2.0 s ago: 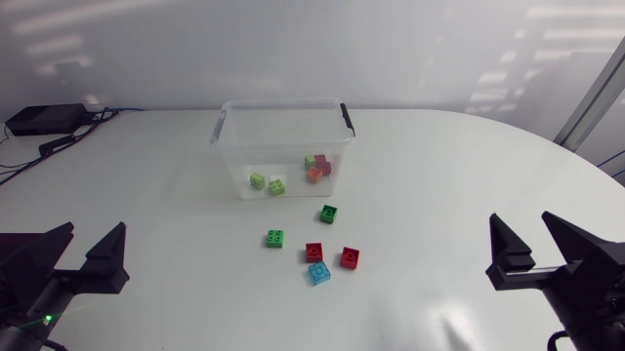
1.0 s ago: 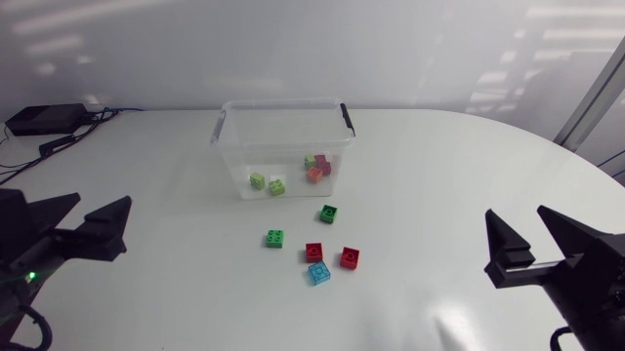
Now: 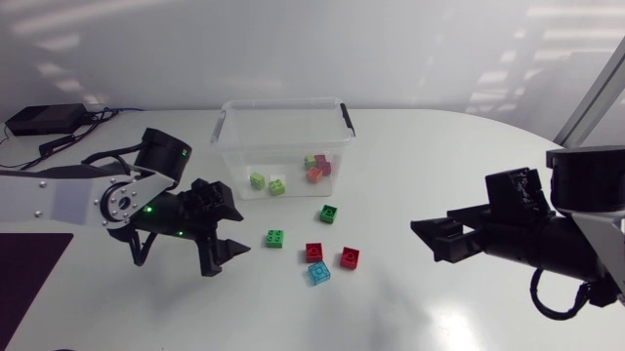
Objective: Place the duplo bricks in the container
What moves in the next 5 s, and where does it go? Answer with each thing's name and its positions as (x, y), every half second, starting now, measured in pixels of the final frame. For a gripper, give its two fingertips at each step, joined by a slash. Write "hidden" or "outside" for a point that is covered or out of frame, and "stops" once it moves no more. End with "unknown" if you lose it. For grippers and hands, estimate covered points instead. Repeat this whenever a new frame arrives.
bright green duplo brick: (274, 238) (274, 238) (274, 240) (274, 246) (259, 184) (260, 125) (266, 140) (270, 167) stops
red duplo brick: (350, 257) (350, 257) (350, 257) (350, 257) (349, 257) (357, 239) (344, 183) (329, 134) (328, 144) (327, 154) (326, 160)
orange duplo brick: (314, 175) (314, 175) (314, 175) (314, 175) (314, 175) (314, 175) (314, 175) (313, 176) (305, 180) (298, 184) (293, 186)
robot's left gripper: (241, 226)/(248, 259) (264, 223)/(263, 254) (273, 236)/(268, 261) (274, 250)/(271, 262) (259, 191)/(257, 205) (257, 122)/(262, 133) (246, 108)/(264, 128) (226, 116)/(249, 149) (261, 182)/(273, 224) (289, 225)/(292, 267) (300, 230)/(301, 267)
robot's right gripper: (409, 226)/(448, 216) (392, 252)/(420, 222) (366, 269)/(385, 235) (352, 272)/(366, 240) (346, 272)/(354, 253) (355, 254)/(359, 242) (344, 189)/(352, 177) (322, 133)/(332, 124) (308, 123)/(321, 113) (329, 135)/(358, 111) (358, 208)/(386, 178)

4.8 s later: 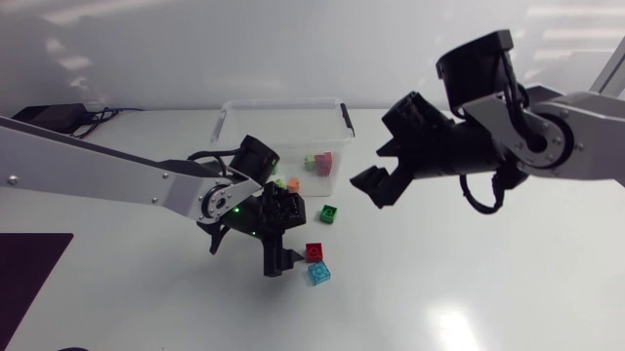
red duplo brick: (313, 253) (310, 253) (307, 254) (286, 223) (255, 159) (250, 121) (254, 110) (262, 124) (278, 175) stops
translucent blue duplo brick: (318, 273) (318, 273) (318, 273) (318, 273) hidden (319, 272) (331, 266) (348, 238) (344, 154) (314, 127) (313, 145)
robot's left gripper: (298, 228)/(300, 268) (304, 238)/(304, 271) (309, 253)/(309, 270) (283, 229)/(284, 243) (247, 164)/(251, 178) (247, 117)/(255, 129) (249, 113)/(257, 124) (250, 107)/(269, 128) (220, 95)/(248, 124) (191, 120)/(221, 150) (155, 126)/(191, 161)
robot's right gripper: (350, 184)/(379, 154) (362, 225)/(389, 194) (351, 246)/(376, 210) (316, 275)/(339, 242) (311, 282)/(334, 256) (314, 279)/(330, 262) (318, 272)/(327, 262) (340, 245)/(351, 236) (331, 140)/(344, 134) (305, 124)/(317, 118) (301, 133)/(329, 116)

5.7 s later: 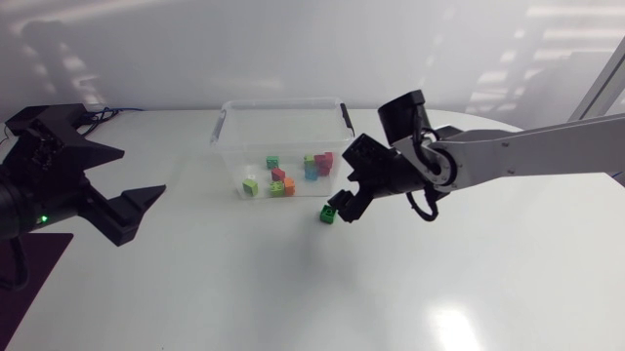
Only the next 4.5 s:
dark green duplo brick: (328, 214) (333, 194) (338, 175) (343, 155) (330, 163) (318, 172) (306, 180) stops
robot's left gripper: (128, 160)/(170, 198) (126, 171)/(168, 209) (119, 185)/(163, 221) (114, 193)/(161, 226) (99, 190)/(149, 220) (91, 190)/(144, 217) (85, 180)/(141, 206) (82, 184)/(140, 209) (82, 198)/(141, 217) (83, 213)/(139, 221)
robot's right gripper: (328, 205)/(350, 180) (323, 229)/(341, 206) (326, 222)/(333, 212) (340, 167)/(349, 157) (316, 117)/(327, 110) (325, 101)/(356, 83) (422, 104)/(472, 83) (491, 139)/(558, 122) (512, 174)/(581, 163) (499, 206)/(559, 203)

